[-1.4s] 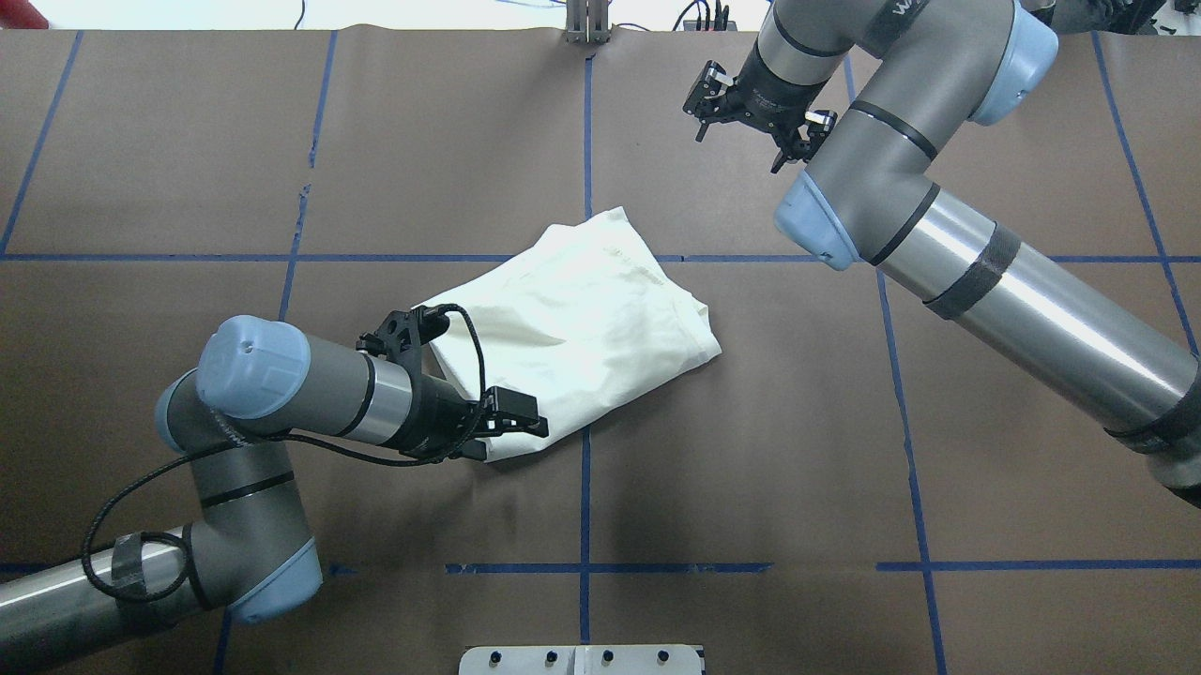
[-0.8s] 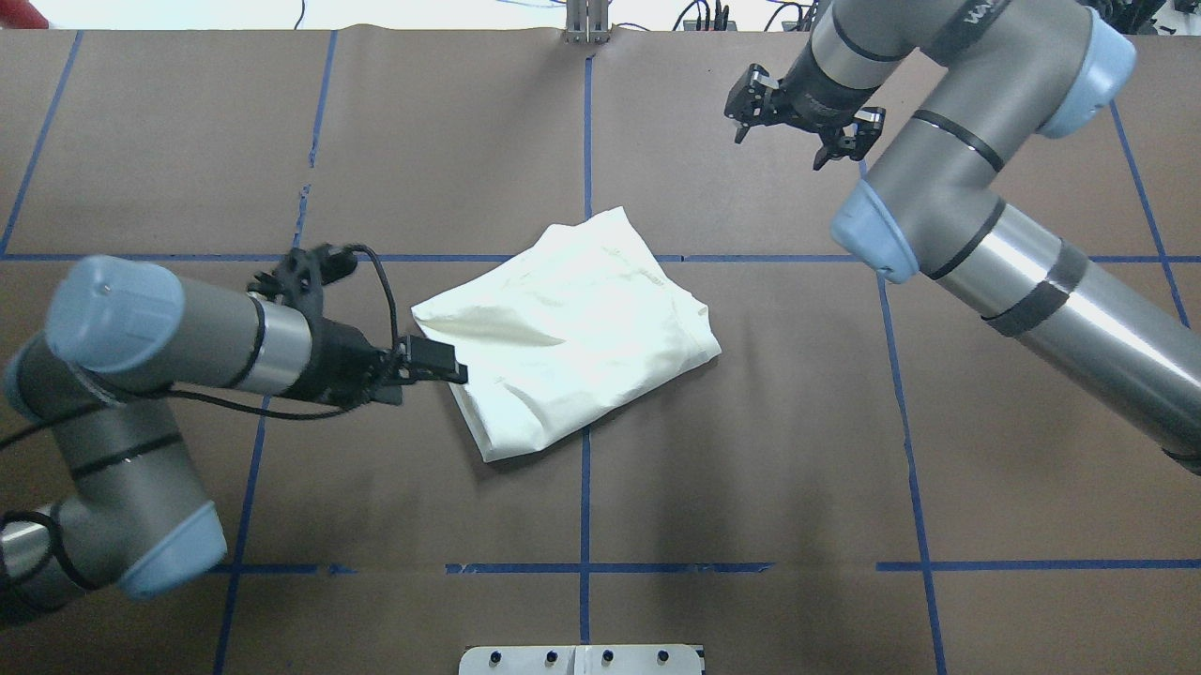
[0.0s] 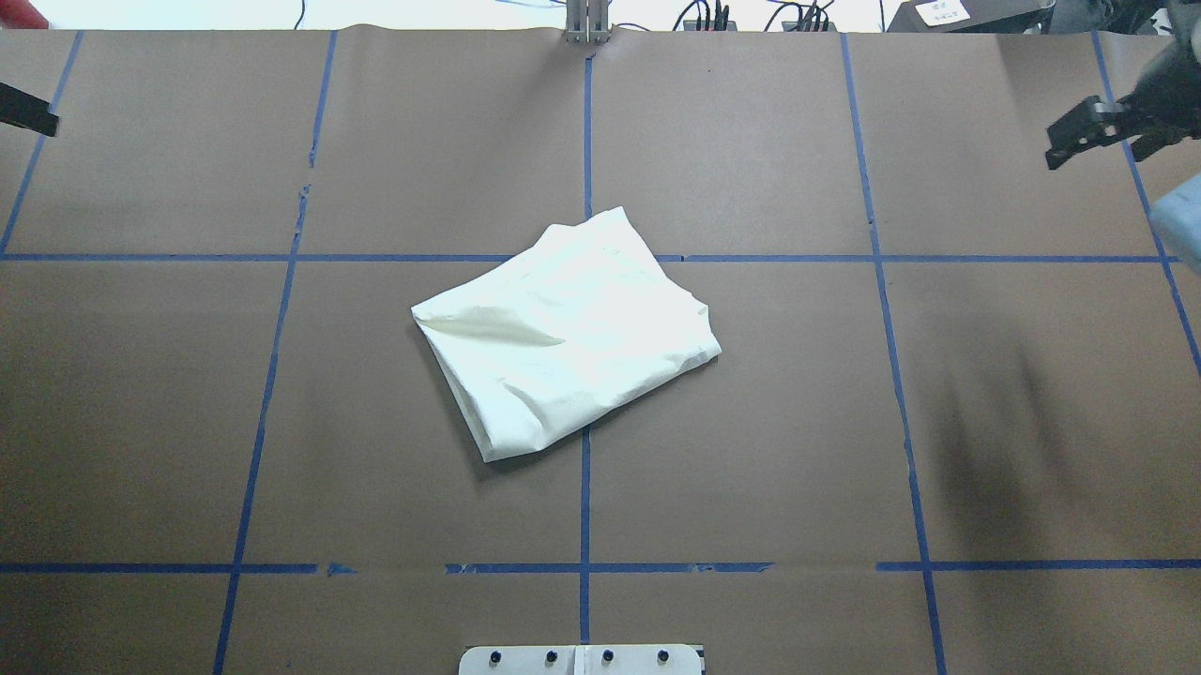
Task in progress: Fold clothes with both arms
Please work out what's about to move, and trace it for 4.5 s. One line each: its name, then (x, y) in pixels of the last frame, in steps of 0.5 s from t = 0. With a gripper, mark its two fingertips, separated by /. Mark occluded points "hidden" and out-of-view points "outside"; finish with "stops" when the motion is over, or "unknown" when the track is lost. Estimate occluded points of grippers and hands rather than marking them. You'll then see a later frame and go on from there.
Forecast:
robot's left gripper: outside/(54, 131) outside outside outside outside outside outside outside stops
robot's right gripper: (1051, 163)/(1130, 155) outside outside outside outside outside stops

